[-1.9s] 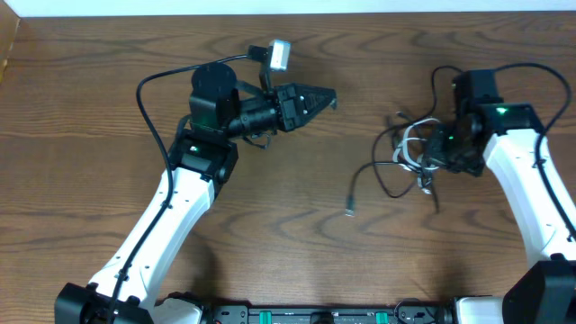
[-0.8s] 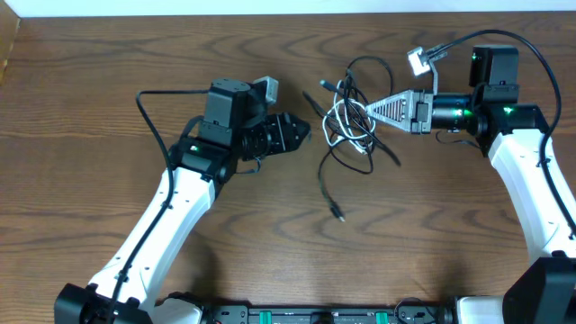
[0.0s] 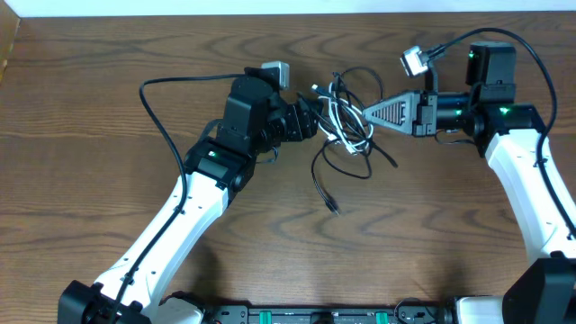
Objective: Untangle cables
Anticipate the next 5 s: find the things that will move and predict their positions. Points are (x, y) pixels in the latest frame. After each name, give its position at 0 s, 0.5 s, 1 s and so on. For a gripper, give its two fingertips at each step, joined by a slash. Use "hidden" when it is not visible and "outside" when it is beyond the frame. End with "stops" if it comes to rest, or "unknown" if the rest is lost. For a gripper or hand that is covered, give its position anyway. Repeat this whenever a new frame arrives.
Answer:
white cable: (344, 121) (342, 124) (342, 128) (343, 133) (343, 144) (343, 159) (345, 162) (348, 158) (349, 155) stops
long black cable: (345, 144) (344, 145) (347, 147) (352, 148) (353, 157) (358, 169) (364, 173) stops
short black cable: (357, 113) (358, 117) (359, 120) (361, 121) (359, 132) (355, 151) stops
robot's left gripper: (292, 105)/(321, 104) (306, 89)/(308, 89) (299, 86)/(300, 86) (312, 100)/(324, 101) (308, 126)/(322, 127) (296, 133)/(312, 134) (304, 124)/(319, 125) (319, 129)/(335, 133) (311, 135)/(329, 140) (304, 138)/(323, 161) (325, 144)/(336, 185)

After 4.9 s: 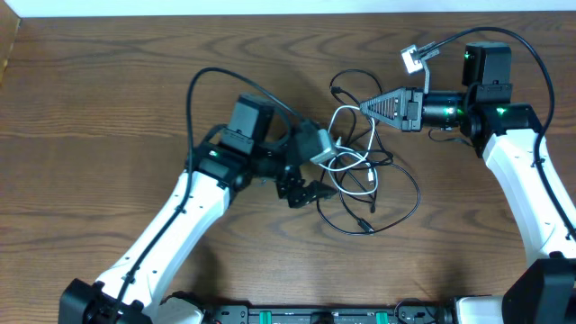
white cable: (351, 154) (352, 153) (356, 153) (354, 147) (320, 157) (309, 165) (303, 171) (308, 174) (309, 169) (310, 165) (310, 164)
long black cable: (364, 172) (364, 172) (365, 173) (360, 170) (335, 164) (330, 158) (330, 153) stops
short black cable: (357, 155) (357, 155) (360, 156) (358, 161) (336, 170) (334, 167) (337, 163) stops
robot's left gripper: (324, 154)/(335, 193) (305, 119)/(323, 158) (338, 131)/(347, 162) (343, 128)/(344, 130) (308, 83)/(310, 85) (301, 71)/(303, 72) (288, 62)/(290, 63) (275, 67)/(277, 68) (271, 67)/(273, 68) stops
robot's right gripper: (363, 107)/(363, 107) (363, 107)/(363, 107) (363, 107)/(363, 107) (363, 107)/(364, 107) (358, 115)/(376, 116) (356, 133)/(378, 135) (322, 158)/(350, 150) (295, 166)/(322, 167) (314, 162)/(323, 162) (317, 151)/(334, 151) (309, 156)/(324, 156)

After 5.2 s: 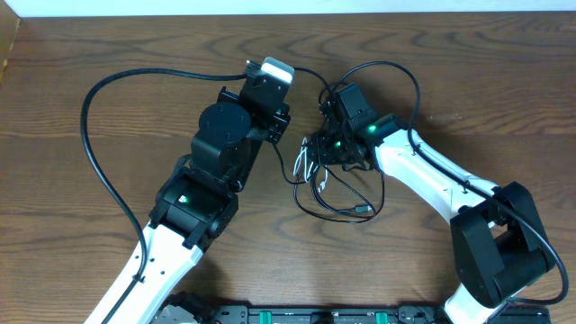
white cable: (310, 164) (314, 163) (326, 158) (378, 145) (372, 130) (380, 114) (376, 150) (360, 167) stops
long black cable: (330, 151) (332, 149) (332, 156) (342, 166) (335, 171) (331, 173) (326, 180) (321, 182) stops
short black cable: (339, 165) (344, 153) (352, 152) (383, 154) (376, 147) (373, 141) (372, 138) stops
robot's left gripper: (270, 71)/(273, 72) (270, 72)/(272, 73) (268, 95)/(270, 96) (276, 109)/(278, 110) (277, 112)/(278, 113) (273, 124)/(275, 125) (255, 146)/(257, 147) (256, 141)/(258, 142) stops
robot's right gripper: (309, 152)/(324, 152) (319, 149)/(319, 149) (332, 117)/(332, 117) (412, 90)/(412, 90) (388, 80)/(388, 80) (413, 58)/(413, 58) (551, 62)/(551, 62) (566, 108)/(566, 108) (392, 105)/(422, 118) (339, 122)/(373, 141) (331, 130)/(366, 154)

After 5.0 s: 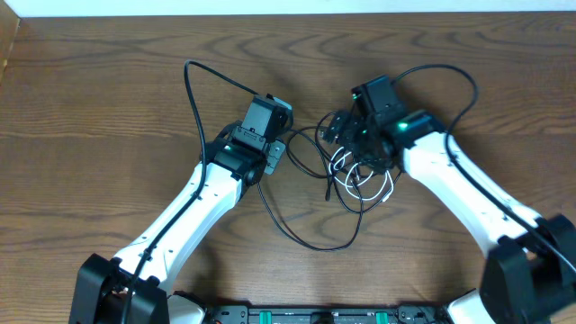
white cable: (360, 169) (360, 169) (359, 169) (359, 165) (374, 142) (410, 102) (427, 94) (444, 86) (465, 92) (447, 99) (435, 105)
long black cable: (321, 182) (321, 182) (321, 182) (322, 181) (327, 180) (338, 176) (319, 165) (300, 153) (296, 152) (326, 163) (338, 163)
short black cable: (368, 140) (368, 140) (368, 140) (368, 140) (376, 138) (400, 131) (400, 130) (400, 129) (397, 129) (394, 124) (393, 123)
robot's left gripper: (257, 139)/(259, 140) (257, 139)/(259, 139) (257, 139)/(259, 139) (257, 139)/(259, 139) (257, 139)/(259, 139) (257, 139)/(259, 139) (257, 139)/(259, 139) (190, 146)/(192, 146) (106, 181)/(108, 180) (121, 176)/(129, 170) (149, 163)/(182, 144)
robot's right gripper: (329, 133)/(363, 156) (337, 151)/(351, 161) (341, 157)/(347, 161) (343, 155)/(343, 155) (379, 83)/(379, 83) (438, 55)/(438, 55) (520, 1)/(520, 1) (557, 15)/(557, 15) (564, 26)/(564, 26) (521, 46)/(521, 46) (493, 56)/(493, 56)

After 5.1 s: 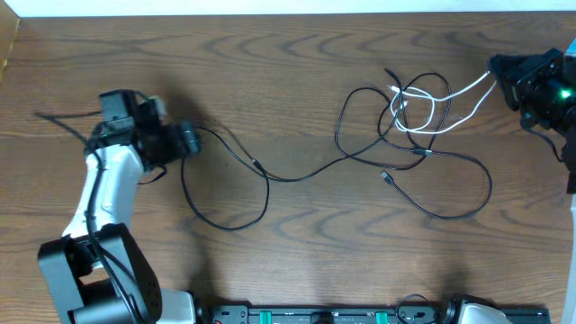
white cable: (434, 106) (422, 107) (415, 108) (410, 109) (406, 110) (401, 106) (401, 116) (402, 127) (394, 123) (396, 130) (396, 133)
long black cable: (340, 163) (344, 158) (346, 156) (346, 155) (343, 154) (328, 149) (318, 151) (322, 152) (338, 146) stops
robot's left gripper: (162, 153)/(196, 139) (264, 129)/(294, 149) (333, 129)/(356, 163) (352, 129)/(373, 163) (353, 138)/(354, 139) (294, 117)/(296, 117) (270, 113)/(271, 113) (270, 113)/(272, 113) (327, 108)/(328, 108) (350, 100)/(352, 100) (319, 119)/(321, 119)
robot's right gripper: (492, 61)/(492, 61) (474, 70)/(474, 70) (466, 77)/(466, 77) (447, 79)/(447, 79) (437, 83)/(437, 83) (437, 87)/(437, 87) (444, 106)/(444, 106) (455, 135)/(455, 135) (428, 132)/(428, 132) (427, 125)/(427, 125) (422, 122)/(422, 122)

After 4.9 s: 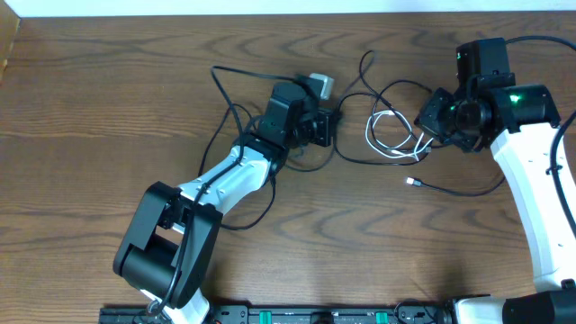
white cable: (396, 138) (409, 116) (449, 99) (433, 101) (415, 103) (412, 110) (412, 111) (411, 109) (413, 115) (408, 111) (361, 109)
short black cable: (387, 126) (386, 126) (388, 125) (388, 125) (389, 125) (389, 125) (389, 125) (389, 125) (388, 127) (375, 143) (366, 153)
robot's left gripper: (340, 114)/(341, 114) (277, 133)/(308, 134) (271, 139)/(307, 141) (289, 114)/(326, 129) (332, 117)/(358, 151) (360, 105)/(383, 142) (380, 98)/(402, 137) (400, 121)/(405, 131) (387, 109)/(388, 110) (338, 49)/(340, 49) (335, 24)/(337, 25)
robot's right gripper: (425, 126)/(425, 126) (434, 59)/(434, 59) (567, 54)/(567, 54) (548, 68)/(548, 68) (454, 72)/(454, 72) (442, 77)/(442, 77) (441, 78)/(441, 78) (439, 81)/(439, 81) (442, 83)/(442, 83) (475, 101)/(475, 101) (456, 114)/(458, 115)

